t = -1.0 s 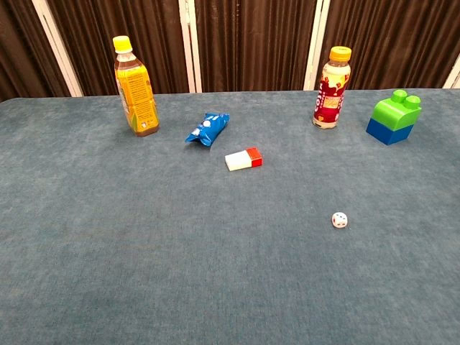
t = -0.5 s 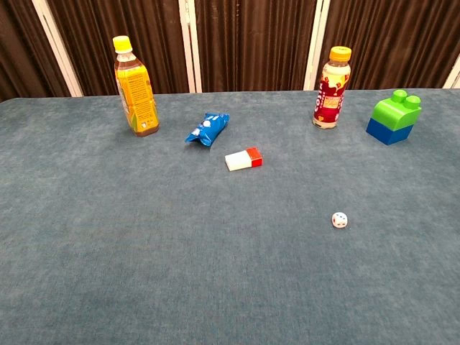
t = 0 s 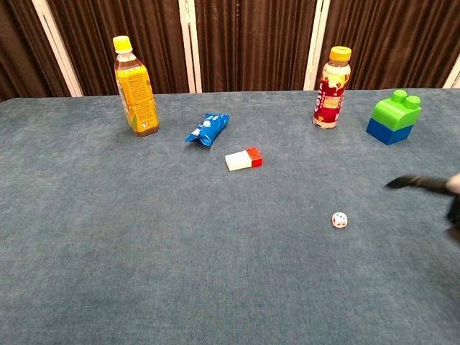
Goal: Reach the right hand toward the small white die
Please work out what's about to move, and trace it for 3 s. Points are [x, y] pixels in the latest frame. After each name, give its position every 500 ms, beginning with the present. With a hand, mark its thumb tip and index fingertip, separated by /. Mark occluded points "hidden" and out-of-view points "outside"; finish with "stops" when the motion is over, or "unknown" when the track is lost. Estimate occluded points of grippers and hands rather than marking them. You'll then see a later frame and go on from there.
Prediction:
small white die: [339, 220] [339, 220] [339, 220] [339, 220] [340, 224] [340, 229] [341, 231]
right robot hand: [447, 231]/[385, 187] [387, 252]/[331, 214] [390, 245]/[339, 209] [394, 247]/[342, 211] [394, 260]/[341, 227] [400, 257]/[343, 223] outside

